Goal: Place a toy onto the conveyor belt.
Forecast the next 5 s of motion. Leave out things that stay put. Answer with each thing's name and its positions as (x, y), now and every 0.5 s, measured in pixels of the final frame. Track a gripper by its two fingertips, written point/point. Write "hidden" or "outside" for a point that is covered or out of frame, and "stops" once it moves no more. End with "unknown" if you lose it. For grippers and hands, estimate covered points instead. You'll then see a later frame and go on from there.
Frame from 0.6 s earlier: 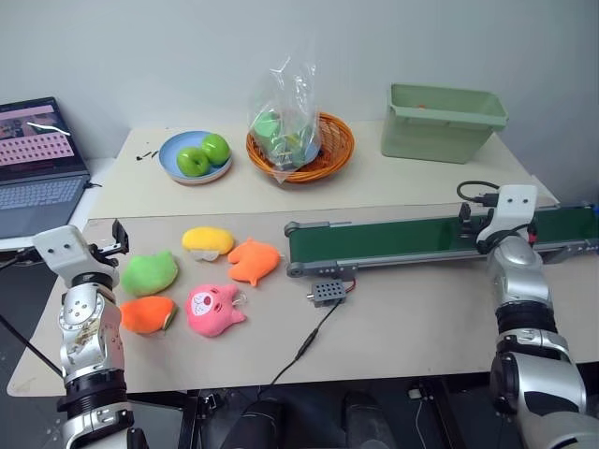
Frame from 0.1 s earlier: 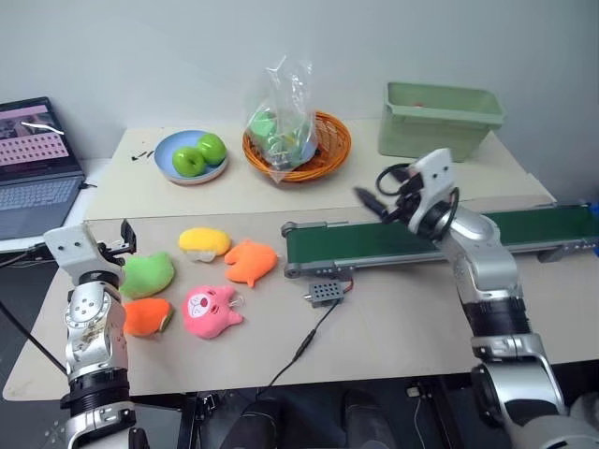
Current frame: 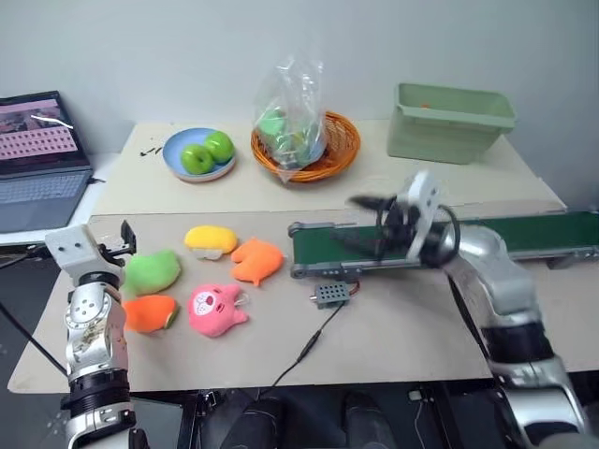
orange carrot plush toy: (148, 313) (145, 315) (141, 316) (136, 319) (134, 321) (149, 311) (227, 259) (287, 221) (314, 225) (341, 229) (373, 232)
left gripper: (77, 232)/(125, 220) (102, 281)/(130, 287) (127, 329)/(134, 354) (142, 309)/(151, 335) (133, 316)/(145, 338) (150, 315)/(153, 322) (221, 262)/(220, 269) (276, 220)/(272, 228) (243, 210)/(248, 221) (210, 201)/(224, 214) (166, 203)/(192, 211)
right gripper: (332, 235)/(348, 199) (326, 266)/(337, 228) (320, 297)/(326, 256) (323, 290)/(329, 252) (326, 287)/(331, 249) (326, 283)/(332, 246) (327, 282)/(333, 245) (329, 278)/(336, 241) (328, 276)/(335, 240) stops

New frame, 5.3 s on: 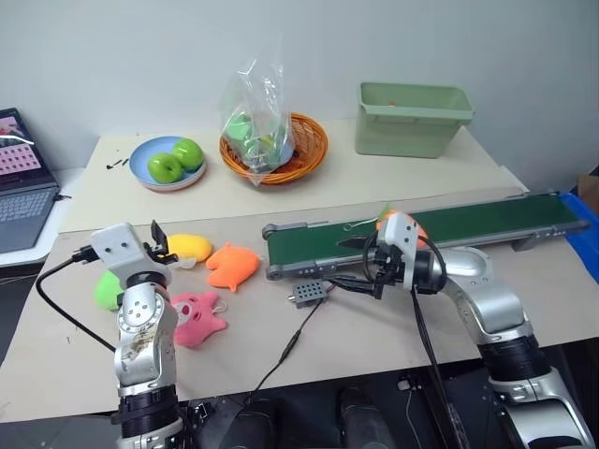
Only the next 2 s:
orange carrot plush toy: (402, 228) (449, 223) (495, 217) (531, 209) (563, 205)
left gripper: (112, 231)/(153, 220) (114, 236)/(161, 224) (124, 254)/(170, 245) (130, 251)/(177, 243) (131, 250)/(179, 242)
right gripper: (327, 279)/(337, 243) (325, 280)/(338, 246) (352, 209)/(383, 189) (372, 209)/(406, 195) (372, 209)/(405, 195)

